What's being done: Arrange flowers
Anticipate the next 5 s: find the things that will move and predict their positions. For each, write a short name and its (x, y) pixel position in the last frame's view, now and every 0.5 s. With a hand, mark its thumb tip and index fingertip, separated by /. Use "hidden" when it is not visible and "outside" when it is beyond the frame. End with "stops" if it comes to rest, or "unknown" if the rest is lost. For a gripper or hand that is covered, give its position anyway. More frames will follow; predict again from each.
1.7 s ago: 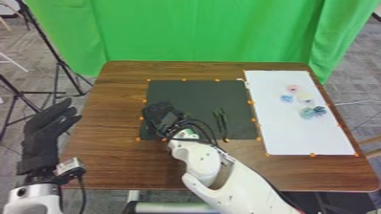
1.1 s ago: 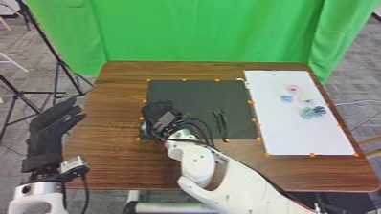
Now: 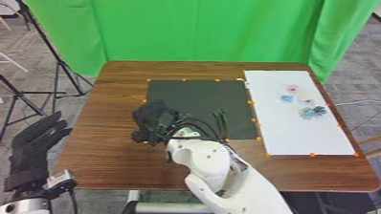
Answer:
left black-gloved robot hand: (66, 124)/(72, 130) (69, 122)/(74, 127) (72, 120)/(77, 125) (74, 119)/(79, 124) (76, 118)/(82, 123) (77, 119)/(82, 124) (74, 122)/(80, 127) (70, 125)/(76, 130) (75, 125)/(80, 130) (77, 124)/(83, 129) (77, 123)/(83, 129)
right black-gloved robot hand: (132, 137)/(135, 117) (117, 159)/(120, 139) (115, 168)/(117, 148) (124, 164)/(124, 146) (133, 158)/(131, 141) (136, 150)/(136, 131) (146, 135)/(146, 115) (191, 105)/(189, 86) (257, 85)/(265, 70) (287, 97)/(296, 84) (293, 107)/(302, 95)

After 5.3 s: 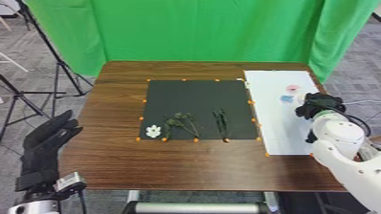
pale teal flower: hidden hidden hidden hidden hidden (246, 91) (203, 93) (178, 102) hidden (161, 112) (163, 112)
left black-gloved robot hand: (77, 123)/(83, 128) (74, 121)/(79, 126) (67, 119)/(73, 124) (66, 120)/(72, 125) (66, 120)/(72, 126) (67, 121)/(73, 126) (67, 120)/(73, 125) (72, 116)/(78, 121) (76, 112)/(82, 118) (77, 109)/(83, 115) (79, 109)/(84, 115)
right black-gloved robot hand: (297, 114)/(305, 102) (298, 117)/(305, 106) (299, 118)/(305, 108) (296, 113)/(301, 103) (286, 107)/(290, 96) (245, 97)/(245, 85) (203, 101)/(201, 87) (178, 109)/(174, 95) (160, 117)/(155, 106) stops

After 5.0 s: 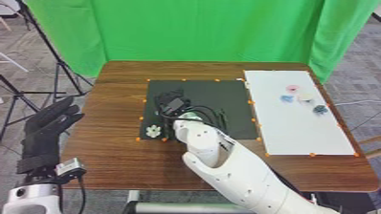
pale teal flower: (163, 112) hidden hidden hidden hidden (170, 111) stops
left black-gloved robot hand: (79, 109)/(84, 115) (80, 109)/(86, 115) (81, 110)/(86, 116) (77, 115)/(82, 120) (73, 119)/(78, 125) (71, 122)/(77, 128) (73, 123)/(78, 129) (74, 123)/(79, 128) stops
right black-gloved robot hand: (162, 116)/(157, 105) (163, 115)/(157, 103) (165, 116)/(159, 101) (175, 102)/(172, 86) (184, 89)/(185, 70) (208, 82)/(212, 63) (254, 84)/(260, 68) (289, 90)/(297, 76) (306, 100)/(315, 87) (308, 107)/(317, 96) (311, 111)/(319, 101)

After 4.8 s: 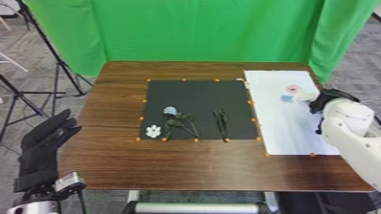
right black-gloved robot hand: (310, 110)/(318, 99) (312, 112)/(319, 103) (313, 112)/(319, 103) (305, 104)/(311, 95) (277, 101)/(282, 91) (241, 106)/(242, 95) (204, 111)/(202, 98) (181, 115)/(178, 103) (179, 119)/(175, 107) (179, 121)/(176, 110) (178, 122)/(175, 110)

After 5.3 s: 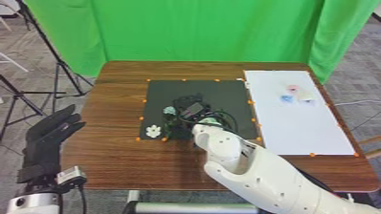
right black-gloved robot hand: (178, 122)/(174, 109) (178, 122)/(175, 107) (181, 111)/(179, 95) (215, 100)/(217, 84) (250, 88)/(256, 73) (273, 84)/(282, 70) (281, 92)/(289, 78) (283, 96)/(291, 84) (280, 99)/(288, 88) (278, 102)/(285, 92) (280, 103)/(285, 93)

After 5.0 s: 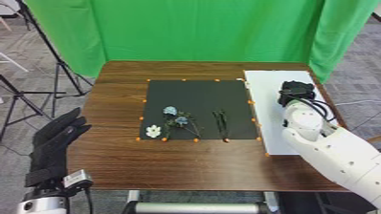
sky blue flower: hidden hidden hidden (219, 92) hidden hidden hidden hidden hidden (191, 119) (191, 119)
right black-gloved robot hand: (280, 103)/(285, 93) (272, 93)/(276, 82) (246, 87)/(247, 75) (213, 97)/(213, 84) (196, 107)/(194, 94) (190, 112)/(188, 100) (191, 117)/(189, 105) (190, 119)/(188, 106) (188, 119)/(188, 104) (186, 113)/(189, 97) (184, 109)/(190, 92)

